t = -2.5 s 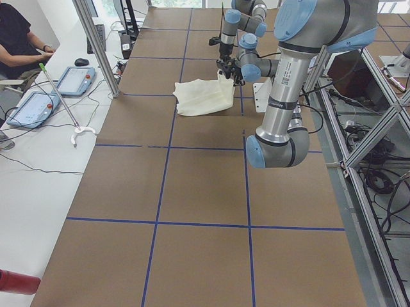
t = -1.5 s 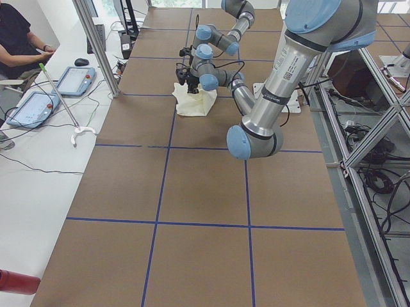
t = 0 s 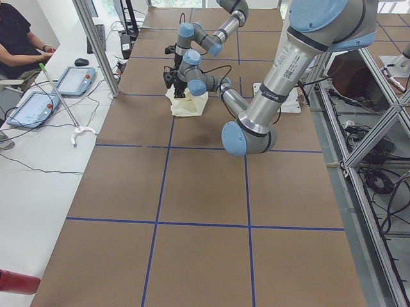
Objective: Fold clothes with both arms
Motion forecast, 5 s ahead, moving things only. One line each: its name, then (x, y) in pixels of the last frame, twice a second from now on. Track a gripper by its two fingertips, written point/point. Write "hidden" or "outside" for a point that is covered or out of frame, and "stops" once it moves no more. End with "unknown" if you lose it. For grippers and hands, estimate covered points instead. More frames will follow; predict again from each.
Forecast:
robot's left gripper: (176, 97)/(176, 96) (169, 104)/(167, 93) (174, 105)/(172, 92) (188, 100)/(188, 86) (193, 104)/(194, 90) (191, 107)/(193, 94) (193, 103)/(196, 89) (199, 102)/(201, 88) (208, 106)/(211, 92) (216, 107)/(219, 92) (215, 112)/(218, 97)
robot's right gripper: (175, 83)/(180, 81) (171, 78)/(180, 74) (176, 82)/(184, 76) (172, 72)/(179, 66) (169, 60)/(175, 55) (168, 58)/(174, 53) (168, 57)/(174, 52) (167, 56)/(173, 51) (166, 54)/(172, 49) (166, 54)/(172, 48) (167, 50)/(173, 45)

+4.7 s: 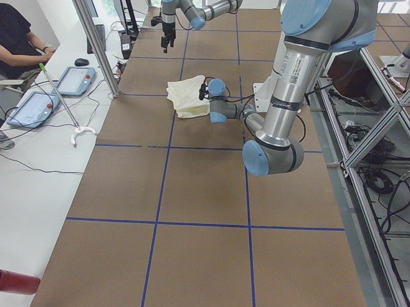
robot's left gripper: (218, 108)/(221, 94) (209, 116)/(212, 101) (182, 134)/(189, 118) (155, 159)/(166, 144) (146, 185)/(162, 170) (158, 214)/(173, 197) (166, 228)/(179, 209) (166, 221)/(176, 200) (168, 219)/(176, 197) stops
robot's right gripper: (166, 53)/(172, 48) (169, 46)/(174, 41) (174, 29)/(177, 23) (186, 15)/(185, 8) (200, 7)/(199, 2) (205, 7)/(205, 2) (207, 7)/(206, 2) (207, 6)/(207, 1) (208, 5)/(208, 1) stops

